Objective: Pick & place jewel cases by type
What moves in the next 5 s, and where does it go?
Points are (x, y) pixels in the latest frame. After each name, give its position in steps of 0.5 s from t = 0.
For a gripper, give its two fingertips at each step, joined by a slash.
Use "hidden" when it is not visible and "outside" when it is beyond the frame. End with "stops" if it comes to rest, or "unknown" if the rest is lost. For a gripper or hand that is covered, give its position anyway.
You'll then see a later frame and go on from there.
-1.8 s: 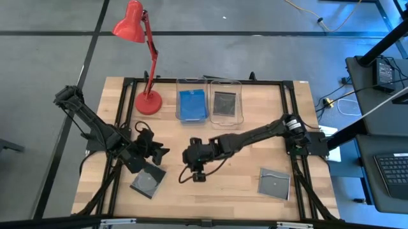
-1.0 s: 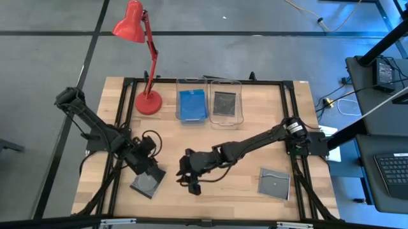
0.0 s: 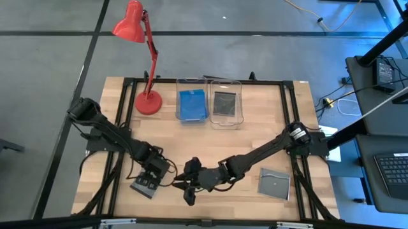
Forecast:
dark jewel case with rubber band: (148, 181) (148, 181) (148, 181) (148, 181) (152, 177) (162, 166) (170, 156) stops
robot's left gripper: (156, 167)/(151, 177) (155, 172)/(149, 183) (154, 174)/(149, 185) (155, 174)/(151, 185) (157, 169)/(158, 180) (170, 156)/(175, 165) (178, 146)/(185, 153) (179, 146)/(185, 153) (179, 146)/(185, 153) (178, 148)/(184, 155) (177, 152)/(183, 160)
robot's right gripper: (172, 185)/(174, 180) (174, 185)/(175, 180) (174, 184)/(176, 180) (175, 184)/(176, 179) (184, 182)/(185, 178) (189, 183)/(191, 178) (184, 180)/(186, 176) (176, 179)/(179, 175) (177, 174)/(180, 170) (179, 170)/(182, 167) (184, 166)/(187, 163)

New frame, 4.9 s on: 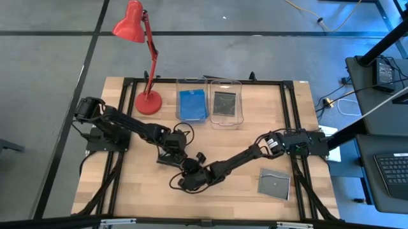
dark jewel case with rubber band: (171, 155) (168, 161) (165, 167) (164, 169) stops
robot's left gripper: (177, 150)/(183, 157) (172, 163)/(178, 170) (171, 161)/(178, 169) (154, 150)/(162, 156) (153, 155)/(162, 159) (152, 158)/(161, 162) (153, 159)/(161, 162) (156, 162)/(164, 165) (155, 163)/(163, 167) stops
robot's right gripper: (183, 167)/(185, 163) (185, 166)/(188, 162) (185, 168)/(188, 164) (186, 175)/(187, 171) (184, 180)/(184, 175) (180, 182)/(181, 177) (180, 180)/(181, 175) stops

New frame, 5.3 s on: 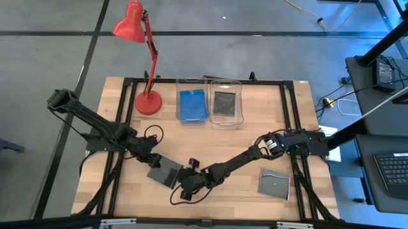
dark jewel case with rubber band: (164, 172) (165, 171) (167, 168) (166, 167) (168, 167) (174, 164) (181, 162) (188, 160) (187, 160) (184, 153) (185, 155)
robot's left gripper: (155, 164)/(162, 167) (156, 164)/(161, 167) (159, 163)/(164, 165) (160, 165)/(165, 167) (162, 164)/(164, 165) (167, 164)/(167, 164) (179, 160)/(178, 161) (180, 157)/(179, 158) stops
robot's right gripper: (178, 177)/(179, 172) (178, 177)/(179, 172) (178, 175)/(179, 170) (177, 175)/(179, 170) (182, 173)/(183, 169) (196, 174)/(196, 169) (200, 168)/(201, 162) (196, 155)/(198, 148) (191, 157)/(194, 144) (187, 160)/(190, 149) (191, 163)/(193, 156)

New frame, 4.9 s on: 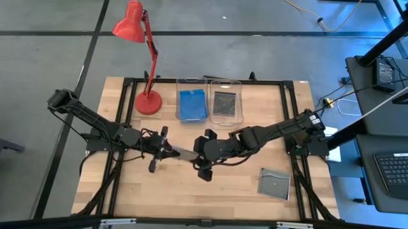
dark jewel case with rubber band: (185, 155) (185, 155) (187, 156) (200, 150) (213, 118) (224, 90) (224, 97) (224, 102) stops
robot's left gripper: (181, 154)/(180, 155) (181, 154)/(180, 155) (181, 153)/(180, 156) (178, 150)/(176, 157) (175, 145)/(175, 152) stops
robot's right gripper: (190, 161)/(192, 155) (194, 162)/(195, 157) (196, 159)/(196, 158) (207, 154)/(207, 154) (224, 122)/(224, 122) (232, 92)/(233, 92) (223, 100)/(224, 100) (220, 103)/(220, 103) (220, 105)/(221, 105) (221, 105)/(224, 105) (219, 108)/(225, 107)

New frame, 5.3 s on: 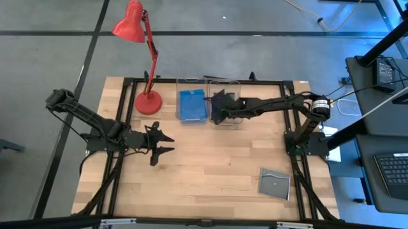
gray jewel case with rubber band: (274, 184) (274, 184) (274, 184) (274, 184) (274, 184) (274, 184) (274, 184) (268, 182) (250, 173) (233, 167) (228, 165)
robot's left gripper: (175, 142)/(175, 149) (175, 141)/(175, 149) (175, 141)/(175, 149) (175, 142)/(175, 149) (175, 143)/(176, 149) (185, 154)/(186, 159) (194, 163)/(194, 169) (198, 167)/(197, 172) stops
robot's right gripper: (218, 112)/(223, 109) (218, 108)/(223, 105) (221, 103)/(227, 99) (224, 113)/(229, 109) (236, 157)/(241, 151) (261, 187)/(268, 184) (261, 190)/(268, 188) (249, 187)/(255, 185) (236, 175)/(242, 172) (213, 170)/(218, 168) (216, 167)/(220, 163)

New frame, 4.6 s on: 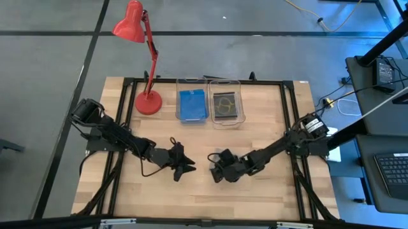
robot's left gripper: (196, 165)/(196, 170) (198, 167)/(199, 172) (207, 171)/(207, 177) (207, 173)/(208, 179) (208, 167)/(210, 172) (209, 165)/(210, 171) (210, 166)/(210, 171) (210, 165)/(210, 171) (212, 164)/(213, 169) (213, 161)/(214, 166) (214, 160)/(215, 165)
robot's right gripper: (211, 170)/(216, 167) (220, 168)/(224, 163) (236, 158)/(240, 155) (239, 158)/(242, 156) (243, 160)/(246, 157) (243, 157)/(246, 155) (242, 157)/(246, 155) (240, 158)/(243, 156) (241, 165)/(243, 162) stops

